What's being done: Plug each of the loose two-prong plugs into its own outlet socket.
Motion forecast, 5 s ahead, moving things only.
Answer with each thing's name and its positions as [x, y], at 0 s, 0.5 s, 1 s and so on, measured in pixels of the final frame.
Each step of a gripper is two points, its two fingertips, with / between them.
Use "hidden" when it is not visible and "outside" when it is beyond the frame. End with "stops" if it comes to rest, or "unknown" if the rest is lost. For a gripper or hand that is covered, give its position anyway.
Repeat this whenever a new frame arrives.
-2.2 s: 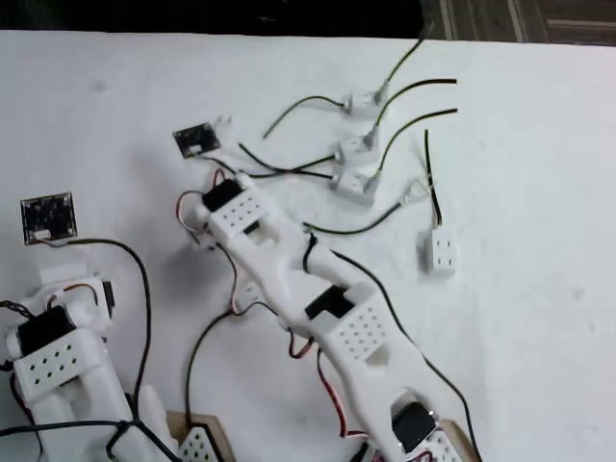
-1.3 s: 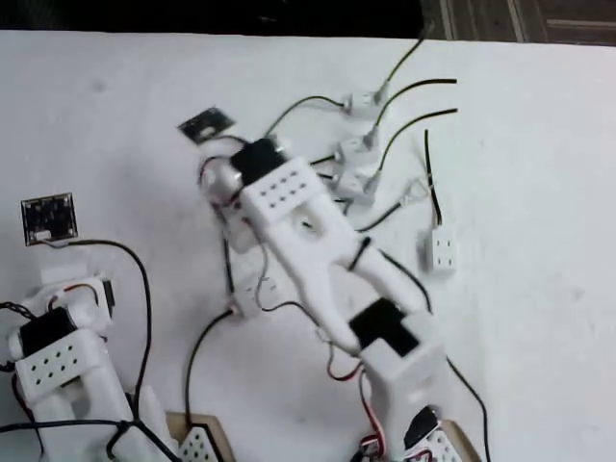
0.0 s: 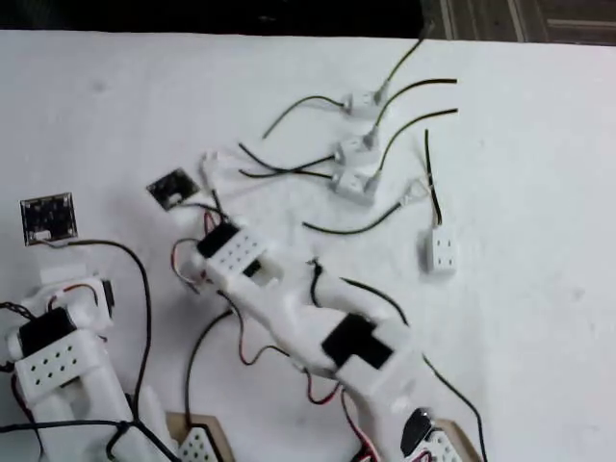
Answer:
white two-prong plug with cord: [219, 212] [219, 212] [218, 212] [207, 250] [332, 267] [327, 298] [327, 298] [327, 298] [352, 284] [446, 282] [445, 262]
right gripper: [210, 262]/[233, 243] [214, 254]/[231, 241] [211, 252]/[221, 244] [212, 252]/[221, 244] [319, 246]/[329, 240] [368, 280]/[393, 267] [313, 300]/[341, 281] [319, 296]/[334, 284] [343, 285]/[350, 275] [397, 289]/[397, 276] [390, 273]/[390, 261]

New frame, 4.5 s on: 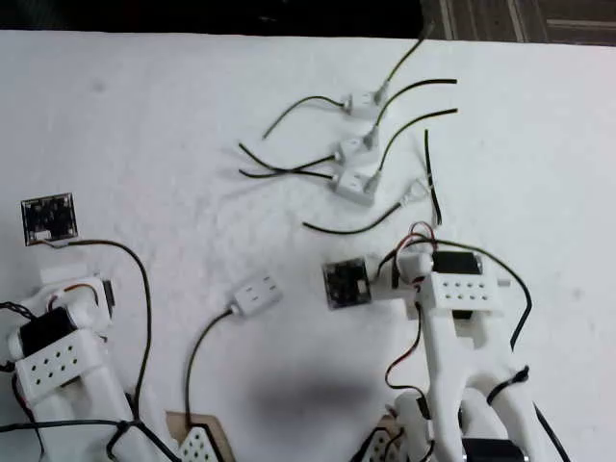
white two-prong plug with cord: [446, 282] [445, 262] [444, 242] [442, 229] [439, 244] [436, 258] [439, 270] [459, 275] [452, 280] [450, 286] [451, 291]
right gripper: [397, 289]/[397, 276] [390, 273]/[390, 261] [383, 257]/[383, 245] [379, 245]/[379, 234] [385, 250]/[387, 238] [391, 254]/[395, 243] [397, 267]/[402, 255] [398, 306]/[403, 294] [390, 325]/[400, 315] [392, 331]/[403, 321] [390, 332]/[402, 322]

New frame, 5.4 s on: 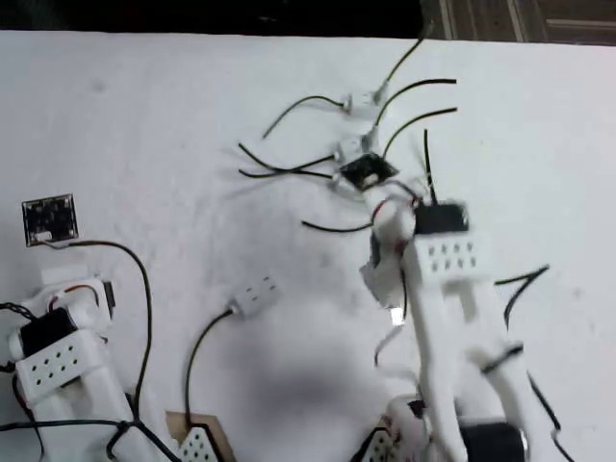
white two-prong plug with cord: [462, 293] [308, 231] [277, 229] [257, 231] [258, 242] [256, 266] [253, 286] [267, 278] [268, 275] [276, 270] [269, 280]
white outlet socket with cord: [232, 320] [232, 320] [232, 320] [232, 320] [231, 323] [232, 327] [233, 330] [232, 328] [231, 327] [231, 326] [226, 331]
right gripper: [388, 307]/[400, 299] [302, 273]/[316, 267] [274, 267]/[287, 262] [256, 266]/[268, 262] [256, 274]/[268, 269] [255, 287]/[267, 280] [255, 299]/[266, 290] [261, 297]/[272, 289] [262, 295]/[274, 287] [267, 293]/[279, 286] [262, 301]/[274, 294]

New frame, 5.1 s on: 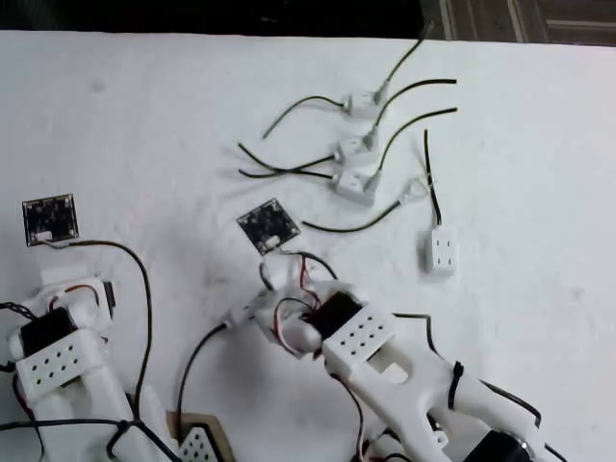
white two-prong plug with cord: [267, 283] [259, 278] [255, 273] [228, 310] [214, 327] [213, 326] [210, 325] [207, 321] [204, 318] [197, 317] [193, 296]
right gripper: [261, 303]/[272, 295] [258, 302]/[269, 294] [256, 301]/[268, 293] [248, 315]/[259, 305] [245, 320]/[255, 310] [246, 316]/[256, 305] [240, 315]/[249, 304] [238, 309]/[248, 299] [238, 308]/[247, 297] [238, 308]/[244, 295] [232, 303]/[240, 291]

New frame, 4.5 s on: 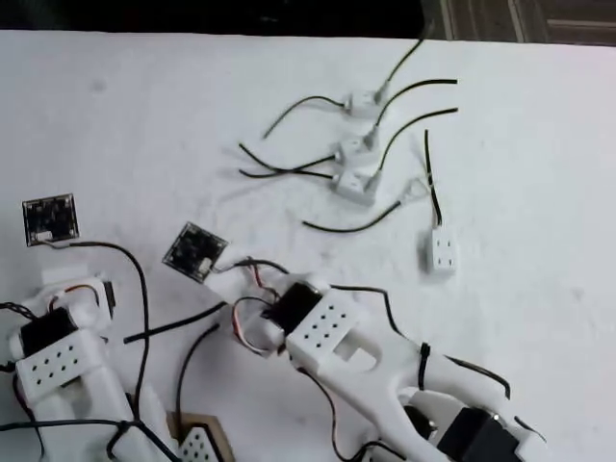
white two-prong plug with cord: [197, 317] [193, 296] [199, 284] [214, 281] [222, 278] [234, 275] [246, 273] [247, 278] [239, 288] [235, 294] [234, 291]
white outlet socket with cord: [221, 332] [217, 333] [213, 331] [212, 327] [212, 324] [211, 322] stops
right gripper: [238, 308]/[244, 295] [232, 303]/[240, 291] [233, 300]/[242, 290] [240, 300]/[250, 290] [243, 298]/[254, 289] [246, 298]/[258, 291] [250, 298]/[262, 292] [250, 302]/[262, 294] [249, 307]/[260, 297] [246, 309]/[257, 299] [242, 308]/[252, 297]

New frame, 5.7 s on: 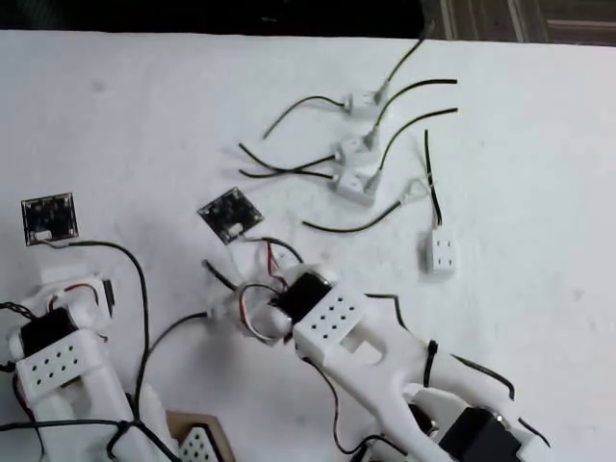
white two-prong plug with cord: [234, 288] [233, 293] [225, 292] [221, 293] [220, 295] [217, 294] [231, 256] [262, 186] [288, 120] [282, 92] [280, 92]
white outlet socket with cord: [209, 318] [204, 323] [203, 323] [202, 323] [201, 322] [201, 322] [208, 290] [230, 223] [255, 163] [261, 169] [261, 169]
left gripper: [75, 314]/[92, 310] [75, 314]/[92, 310] [75, 314]/[92, 310] [75, 314]/[92, 310] [75, 314]/[92, 310] [75, 314]/[92, 310] [75, 314]/[92, 310] [75, 314]/[92, 310] [75, 314]/[93, 310] [81, 311]/[98, 308] [100, 302]/[117, 301]
right gripper: [235, 305]/[245, 295] [233, 310]/[244, 299] [230, 310]/[241, 299] [229, 314]/[240, 304] [231, 314]/[241, 303] [226, 313]/[236, 302] [235, 279]/[246, 268] [262, 211]/[275, 202] [296, 154]/[312, 147] [364, 174]/[389, 168] [472, 229]/[491, 232]

